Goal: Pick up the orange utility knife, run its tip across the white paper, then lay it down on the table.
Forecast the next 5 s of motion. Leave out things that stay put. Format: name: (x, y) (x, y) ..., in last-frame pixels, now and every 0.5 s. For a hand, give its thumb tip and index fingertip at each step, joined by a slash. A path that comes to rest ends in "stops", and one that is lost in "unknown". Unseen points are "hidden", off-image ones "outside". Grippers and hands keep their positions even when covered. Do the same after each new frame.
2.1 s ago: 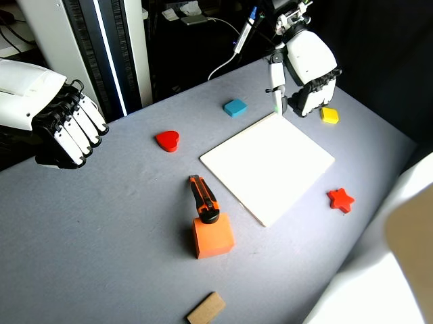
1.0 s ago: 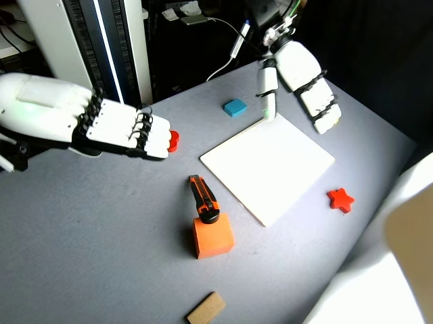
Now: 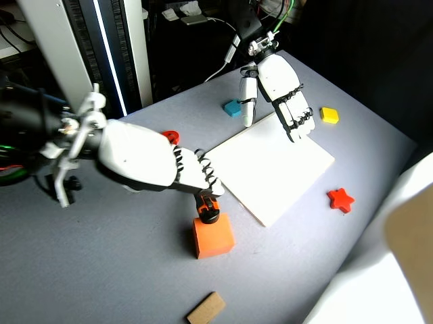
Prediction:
orange and black utility knife: (204, 199) (204, 199) (204, 199) (204, 199) (204, 199) (208, 198) hidden (208, 188) (228, 183) (251, 176) (266, 170)
orange cube: (213, 236) (213, 236) (213, 236) (213, 236) (213, 236) (215, 235) (195, 243) stops
left robot hand: (143, 186)/(218, 179) (159, 193)/(230, 182) (175, 199)/(243, 186) (191, 206)/(256, 190) (190, 211)/(249, 194) (195, 209)/(242, 199) (204, 196)/(220, 198) (210, 188)/(222, 190) (230, 178)/(242, 181) (250, 169)/(262, 173) (265, 162)/(277, 166)
right robot hand: (248, 126)/(294, 142) (247, 127)/(294, 143) (246, 128)/(293, 144) (246, 129)/(292, 145) (242, 130)/(288, 147) (242, 130)/(288, 147) (242, 130)/(288, 148) (244, 132)/(290, 149) (264, 136)/(311, 150) (283, 138)/(330, 148) (296, 140)/(341, 145)

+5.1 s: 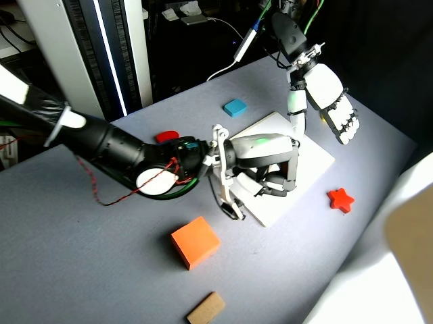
orange and black utility knife: (269, 169) (273, 165) (272, 162) (272, 160) (278, 160) (285, 159) hidden hidden hidden (202, 190) (207, 189)
orange cube: (195, 243) (195, 243) (195, 243) (195, 243) (195, 243) (195, 243) (195, 243) (195, 243) (194, 241) (200, 239) (217, 236)
left robot hand: (268, 161)/(280, 165) (273, 157)/(285, 161) (271, 155)/(283, 159) (271, 153)/(283, 157) (277, 153)/(291, 157) (284, 152)/(299, 157) (262, 154)/(277, 158) (222, 170)/(235, 173) (194, 184)/(206, 186) (182, 188)/(208, 190) (181, 190)/(225, 190)
right robot hand: (298, 140)/(343, 144) (298, 140)/(342, 144) (297, 140)/(341, 145) (295, 141)/(339, 146) (294, 141)/(339, 148) (293, 142)/(338, 150) (271, 140)/(313, 157) (245, 138)/(287, 163) (236, 138)/(279, 165) (234, 139)/(277, 167) (233, 140)/(276, 167)

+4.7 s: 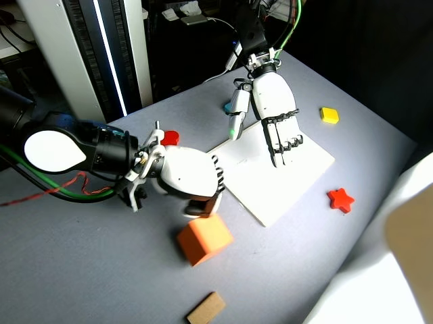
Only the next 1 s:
orange and black utility knife: (202, 190) (210, 189) (212, 189)
orange cube: (204, 239) (225, 234) (233, 232)
left robot hand: (179, 188)/(214, 191) (183, 192)/(232, 190) (162, 188)/(216, 188)
right robot hand: (233, 140)/(276, 167) (233, 140)/(276, 167) (233, 140)/(268, 164)

